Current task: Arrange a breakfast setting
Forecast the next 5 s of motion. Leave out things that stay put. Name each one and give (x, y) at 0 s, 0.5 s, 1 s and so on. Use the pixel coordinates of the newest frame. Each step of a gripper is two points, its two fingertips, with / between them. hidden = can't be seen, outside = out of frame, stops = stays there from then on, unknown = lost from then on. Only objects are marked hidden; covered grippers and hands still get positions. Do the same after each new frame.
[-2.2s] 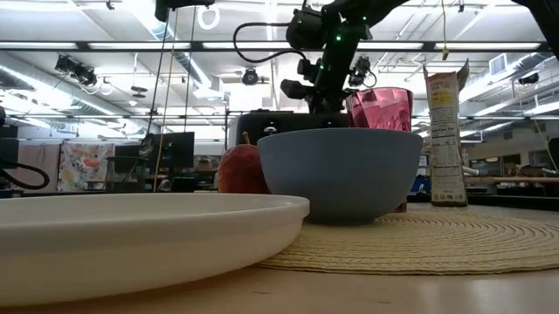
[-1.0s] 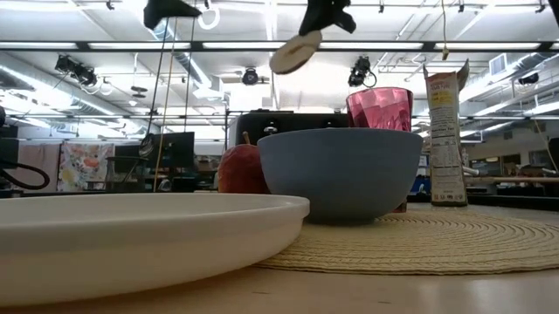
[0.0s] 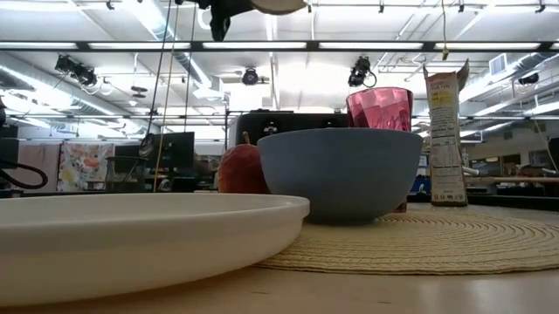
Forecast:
bagel half: (278, 1) (263, 5) hidden (82, 51) (93, 111) (99, 163) (105, 205) stops
robot's left gripper: (265, 2)/outside (250, 4)/outside outside (95, 48)/(89, 34) (96, 157)/(89, 139) (126, 188)/(110, 138) (182, 107)/(180, 71) (187, 93)/(199, 83) (148, 115)/(165, 111) (153, 122)/(167, 122) (147, 144)/(161, 145)
robot's right gripper: outside outside outside outside outside outside outside outside outside outside/(313, 1) outside/(316, 7)

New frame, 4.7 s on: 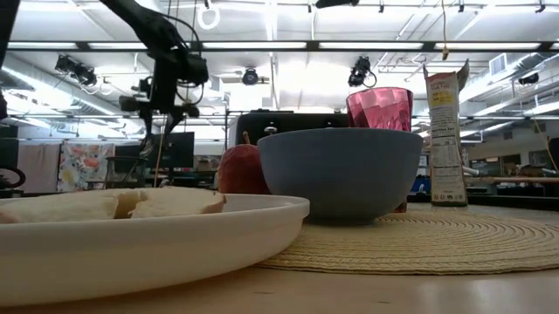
metal spoon: (133, 170) (133, 170) (133, 167) (134, 152) (146, 95) (185, 11) hidden hidden hidden hidden hidden
robot's left gripper: (151, 135)/(165, 135) (145, 147)/(159, 148) (146, 145)/(150, 145) (144, 135)/(145, 135) (152, 90)/(152, 90) outside outside outside outside outside outside
robot's right gripper: outside/(316, 6) outside/(315, 6) outside/(315, 5) outside/(315, 5) outside outside outside outside outside outside outside

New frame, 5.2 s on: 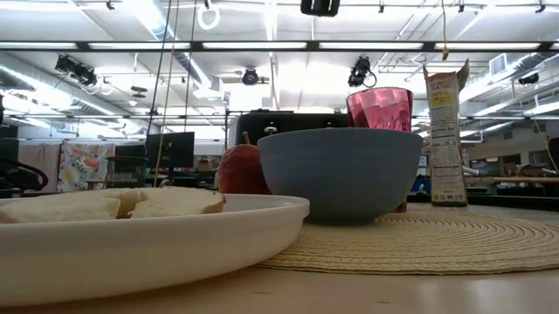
bagel half: (105, 207) (105, 207) (105, 207) (105, 207) (105, 207) (105, 207) (105, 207) (105, 207) (105, 207) (93, 207) (86, 206)
metal spoon: hidden hidden hidden hidden hidden hidden (405, 2) hidden (496, 189) (489, 211) (491, 215)
robot's right gripper: outside outside outside outside outside outside outside (516, 96)/(517, 97) (479, 194)/(480, 194) (467, 212)/(472, 214) (475, 208)/(491, 216)

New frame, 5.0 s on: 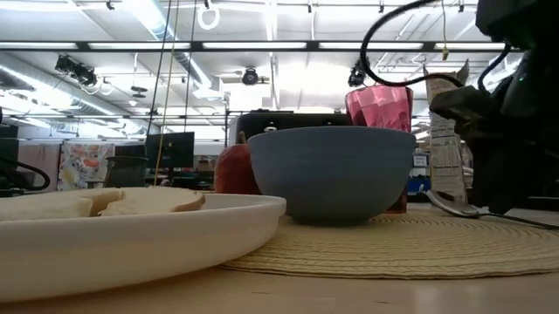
robot's right gripper: (475, 208)/(491, 216) (483, 208)/(495, 215) (460, 198)/(471, 208) outside/(557, 205) outside outside outside outside outside outside outside

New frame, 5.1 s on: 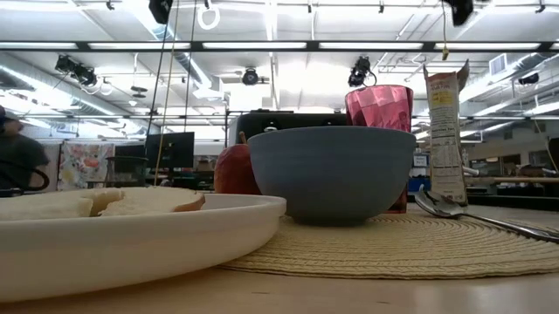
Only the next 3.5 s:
robot's left gripper: outside (187, 4)/(186, 2) (153, 53)/(152, 52) (147, 84)/(146, 83) stops
robot's right gripper: outside (448, 19)/(446, 22) (437, 77)/(435, 80) stops

